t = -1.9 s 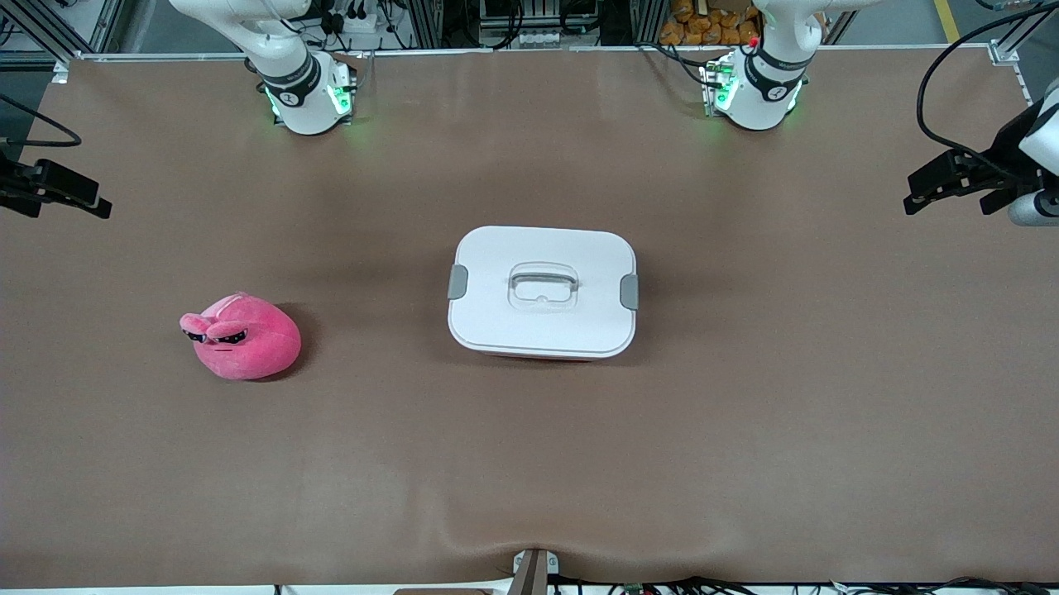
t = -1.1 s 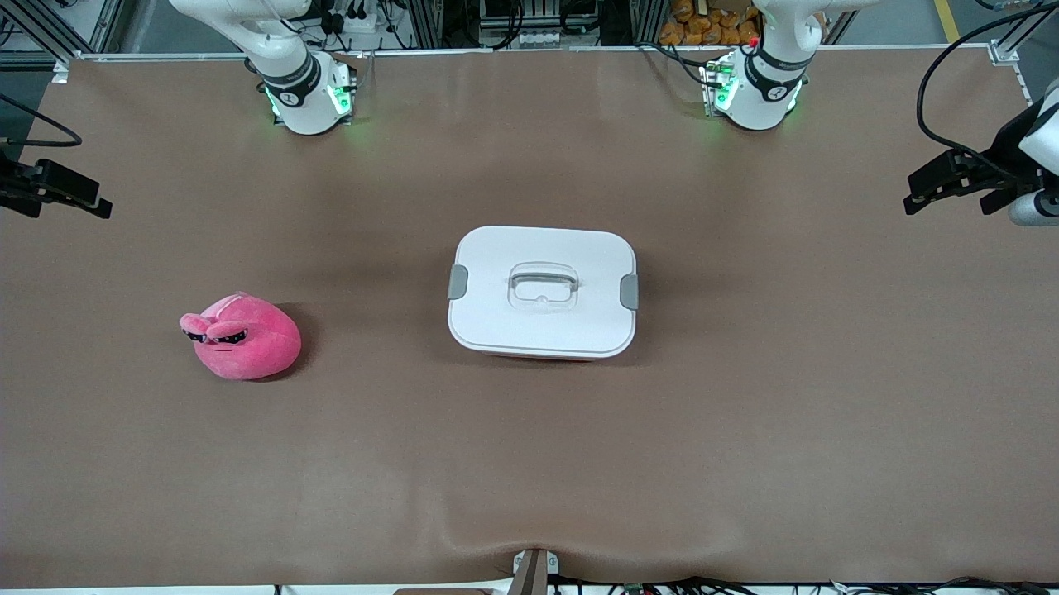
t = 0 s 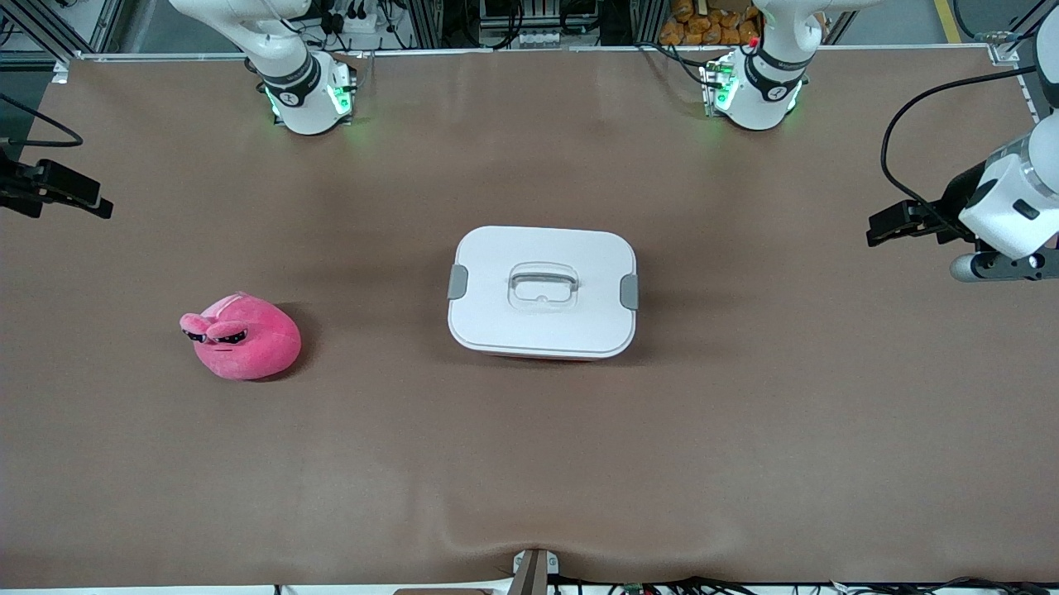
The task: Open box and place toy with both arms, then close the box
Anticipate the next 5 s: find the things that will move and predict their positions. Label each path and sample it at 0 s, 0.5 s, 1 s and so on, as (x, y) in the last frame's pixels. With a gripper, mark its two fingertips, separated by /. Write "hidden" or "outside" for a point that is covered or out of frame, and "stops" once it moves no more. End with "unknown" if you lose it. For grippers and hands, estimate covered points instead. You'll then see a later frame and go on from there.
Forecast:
robot's left gripper: (871, 241)/(935, 238) (844, 252)/(899, 234) (802, 260)/(852, 231) (752, 267)/(793, 228) (709, 279)/(741, 233) (659, 286)/(681, 236) (618, 295)/(631, 244) (587, 295)/(593, 244) (564, 301)/(565, 253) (547, 304)/(544, 261) (539, 297)/(538, 267)
robot's right gripper: (42, 211)/(108, 212) (42, 211)/(108, 212) (42, 211)/(108, 212) (55, 220)/(120, 220) (100, 261)/(158, 260) (142, 286)/(198, 284) (142, 282)/(197, 273) (147, 284)/(201, 266) (180, 294)/(224, 255) (195, 335)/(222, 285) (208, 359)/(220, 307)

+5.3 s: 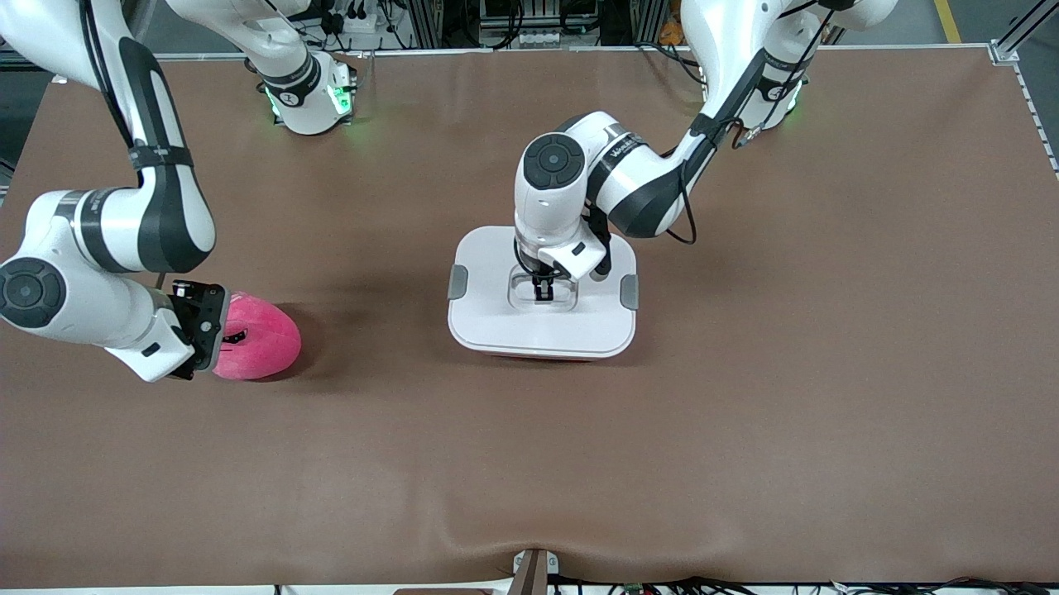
pink plush toy: (245, 337) (245, 337) (246, 336) (249, 338) (248, 350) (232, 360) (236, 345) (247, 337) (255, 331) (270, 318) (308, 303)
white box lid with handle: (543, 291) (543, 291) (543, 291) (543, 291) (543, 292) (544, 296) (544, 296) (543, 294) (543, 291) (550, 288) (581, 302)
robot's left gripper: (539, 297)/(538, 269) (539, 294)/(538, 275) (539, 292)/(538, 279) (539, 291)/(538, 280) (539, 288)/(538, 283) (539, 288)/(539, 284) (539, 287)/(539, 284) (538, 288)/(538, 284) (538, 284)/(538, 281) (541, 277)/(541, 274) (578, 294)/(578, 290)
robot's right gripper: (201, 360)/(212, 309) (217, 358)/(222, 308) (228, 348)/(231, 306) (233, 333)/(234, 325) (217, 346)/(218, 340) (202, 356)/(204, 349) (206, 341)/(209, 335) (216, 332)/(220, 327) (230, 320)/(235, 315) (239, 310)/(244, 306) (280, 297)/(285, 293)

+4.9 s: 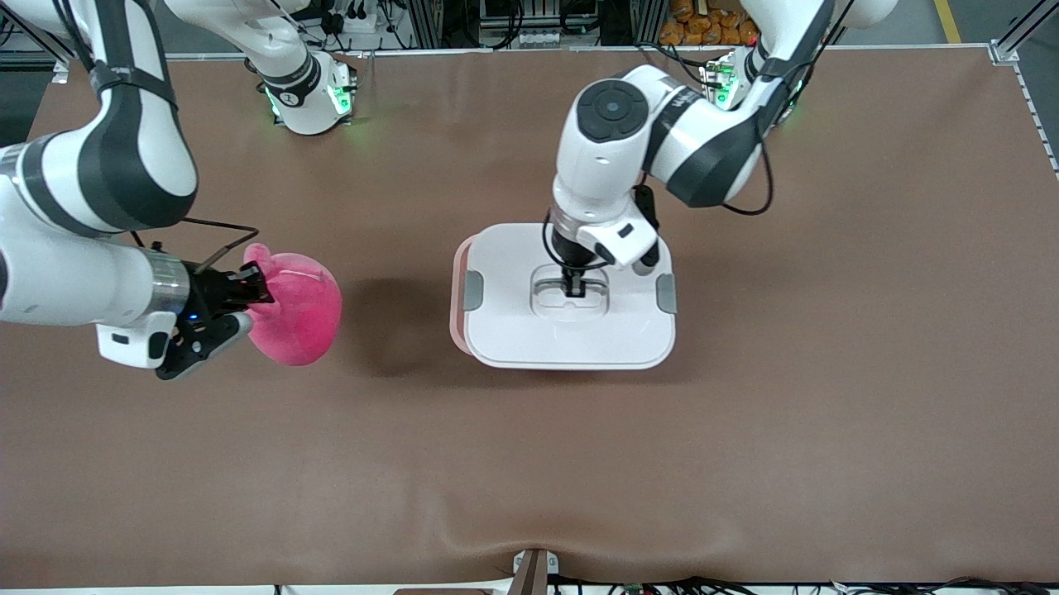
pink plush toy: (291, 307) (366, 285) (433, 271) (478, 276) (504, 282) (510, 283) (515, 291) (521, 299) (529, 303) (547, 306) (555, 305)
white box lid with handle: (569, 296) (626, 325) (691, 354) (742, 372) (778, 381) (800, 382) stops
robot's left gripper: (565, 287)/(565, 284) (622, 318)/(622, 314) (687, 344)/(687, 340) (737, 363)/(736, 359) (784, 376)/(783, 372) (802, 373)/(802, 369) stops
robot's right gripper: (263, 301)/(268, 297) (343, 275)/(349, 272) (418, 254)/(424, 252) (469, 261)/(475, 259) (494, 268)/(500, 266) (499, 270)/(505, 267) (501, 282)/(506, 280) (511, 310)/(517, 309) (520, 308)/(525, 307) (566, 307)/(571, 305) (580, 306)/(586, 304)

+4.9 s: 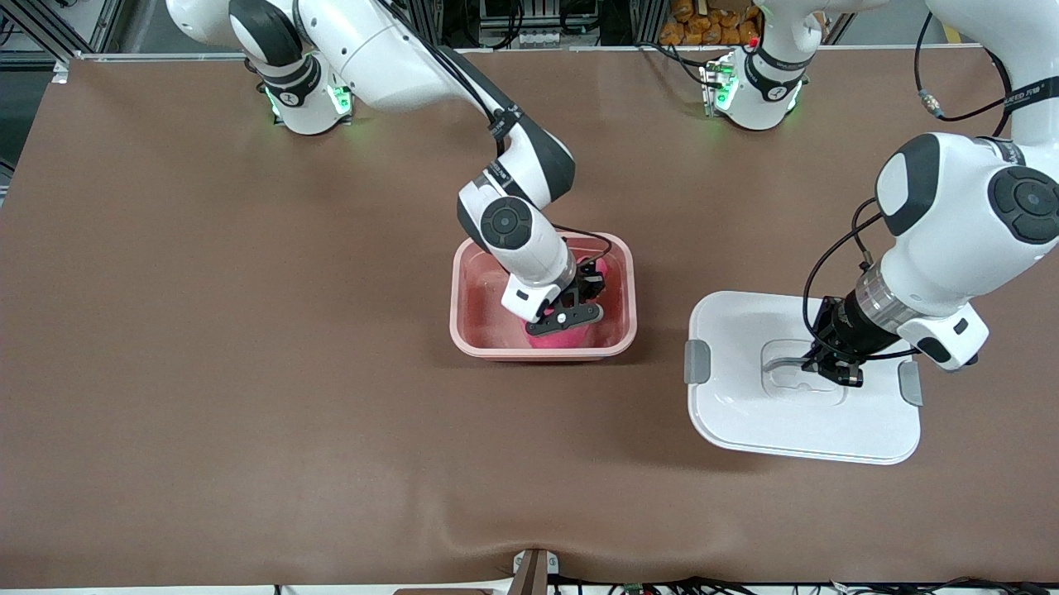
pink plush toy: (558, 306) (545, 303) (533, 301) (523, 299) stops
white box lid with handle: (803, 377) (803, 377) (803, 377) (802, 377) (802, 377) (801, 377) (783, 373) (750, 365) (693, 348) (637, 332) (600, 320)
robot's left gripper: (808, 369)/(807, 365) (807, 369)/(807, 365) (807, 369)/(807, 365) (807, 369)/(806, 365) (807, 369)/(806, 364) (806, 368)/(806, 364) (795, 367)/(794, 363) (760, 360)/(760, 356) (700, 346)/(700, 342) (635, 325)/(634, 321) (592, 306)/(591, 303)
robot's right gripper: (579, 305)/(584, 304) (580, 306)/(585, 305) (564, 308)/(592, 299) (554, 314)/(596, 300) (553, 322)/(599, 307) (504, 348)/(559, 334) (409, 360)/(463, 351) (292, 350)/(344, 338) (204, 330)/(255, 316) (153, 301)/(203, 286) (129, 284)/(180, 267)

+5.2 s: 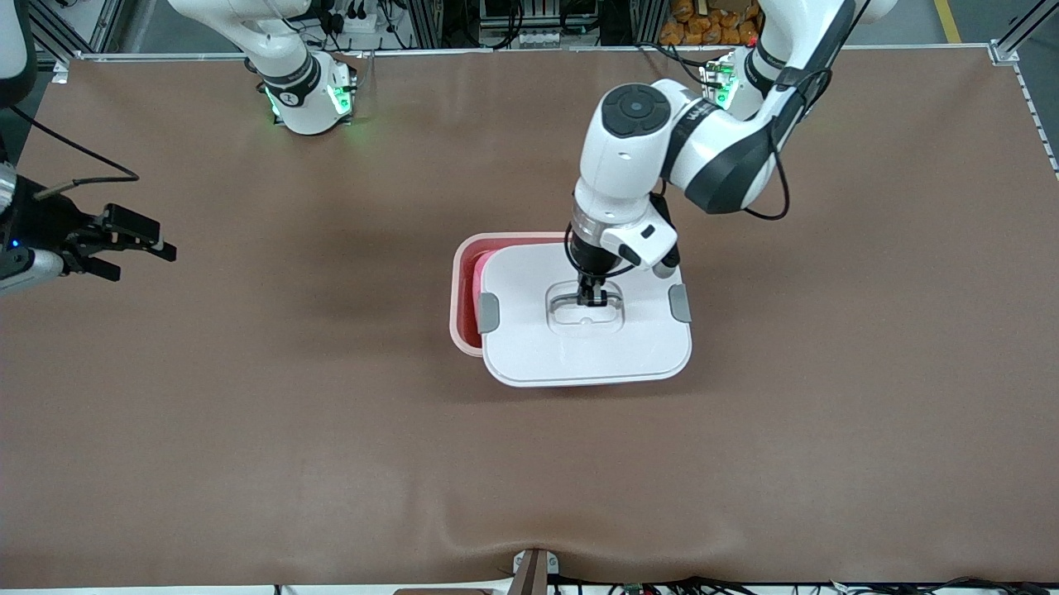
white box lid with handle: (586, 314) (561, 297) (552, 295) (548, 296) stops
robot's left gripper: (581, 302)/(580, 299) (557, 288)/(556, 284) (548, 285)/(548, 281) (542, 285)/(542, 281) stops
robot's right gripper: (120, 273)/(172, 255) (96, 238)/(156, 227) (73, 218)/(137, 217) (63, 212)/(128, 213) (61, 212)/(128, 212) (66, 213)/(133, 213) (81, 219)/(145, 217) stops

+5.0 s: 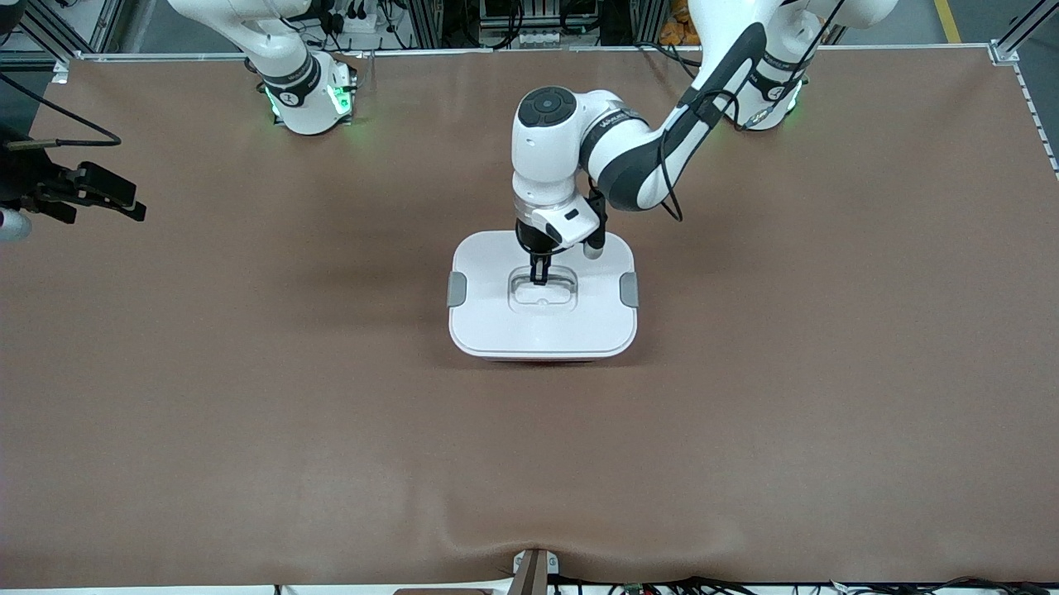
robot's left gripper: (538, 283)/(539, 280) (538, 282)/(539, 280) (538, 282)/(539, 279) (536, 291)/(541, 262) (537, 288)/(543, 248) (540, 284)/(546, 243) (566, 296)/(575, 252) (627, 309)/(642, 262) (672, 312)/(705, 270) (700, 305)/(739, 267) (753, 302)/(808, 277)

